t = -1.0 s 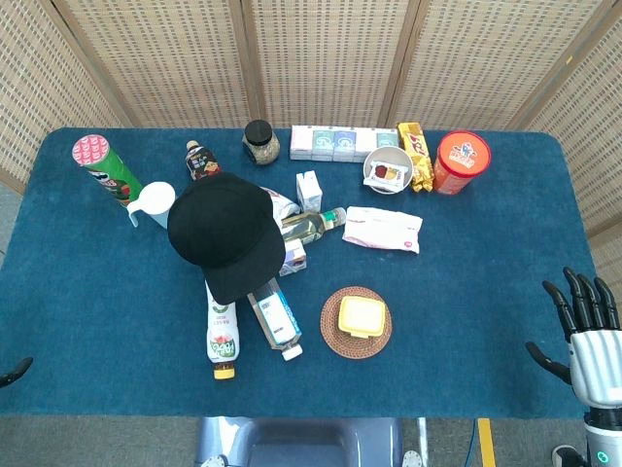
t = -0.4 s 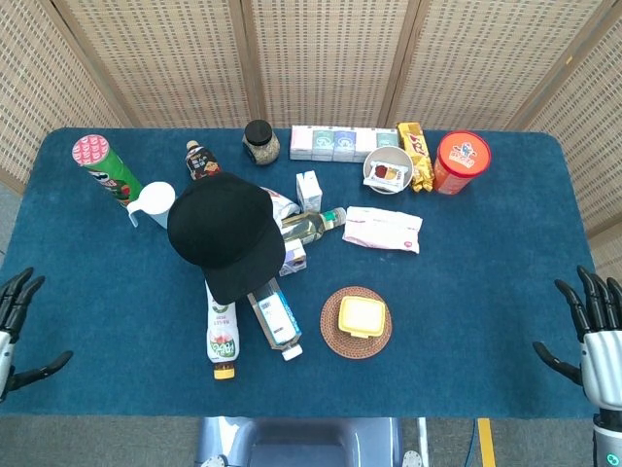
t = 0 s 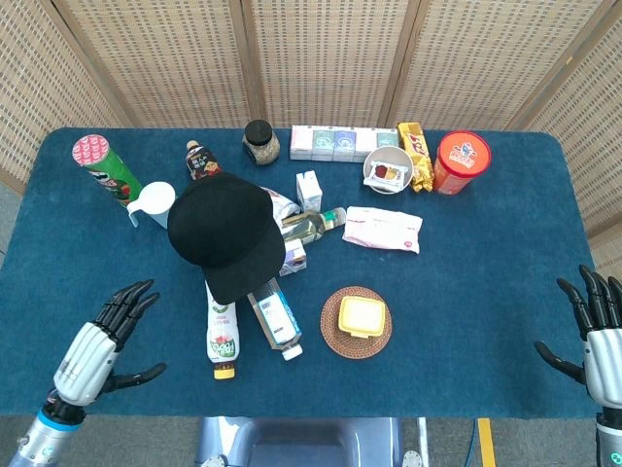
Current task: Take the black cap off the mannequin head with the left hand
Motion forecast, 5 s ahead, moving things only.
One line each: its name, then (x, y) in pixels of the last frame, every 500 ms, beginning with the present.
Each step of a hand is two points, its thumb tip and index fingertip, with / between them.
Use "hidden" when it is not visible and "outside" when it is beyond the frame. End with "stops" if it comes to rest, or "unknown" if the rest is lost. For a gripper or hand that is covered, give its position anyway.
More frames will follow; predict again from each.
black cap: (226, 234) (226, 234) (226, 234) (226, 234) (225, 229) (223, 224) (219, 217) (187, 182) (130, 143) (87, 148) (112, 206)
white drink bottle with yellow lid: (221, 324) (221, 324) (221, 324) (221, 324) (221, 324) (221, 324) (221, 324) (220, 324) (212, 325) (170, 328) (138, 331)
left robot hand: (164, 366)/(158, 295) (234, 339)/(231, 275) (241, 319)/(242, 253) (236, 304)/(224, 271) (228, 292)/(213, 270) (219, 285)/(207, 264) (207, 276)/(197, 256) (183, 246)/(170, 225) (134, 214)/(114, 192) (96, 223)/(78, 207) (101, 262)/(100, 258)
right robot hand: (536, 343)/(559, 280) (544, 343)/(569, 279) (542, 344)/(569, 280) (541, 344)/(566, 280) (540, 345)/(564, 282) (539, 346)/(562, 282) (537, 348)/(560, 283) (536, 349)/(558, 283) (534, 349)/(556, 284) (531, 351)/(551, 286) (527, 352)/(545, 286)

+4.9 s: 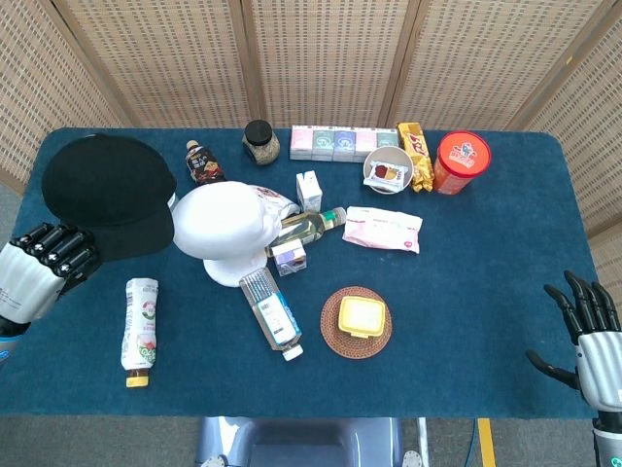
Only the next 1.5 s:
black cap: (110, 197) (121, 238) (118, 245) (125, 257)
left robot hand: (97, 257)/(95, 253) (119, 282)/(121, 277) (111, 293)/(110, 267) (107, 304)/(106, 255)

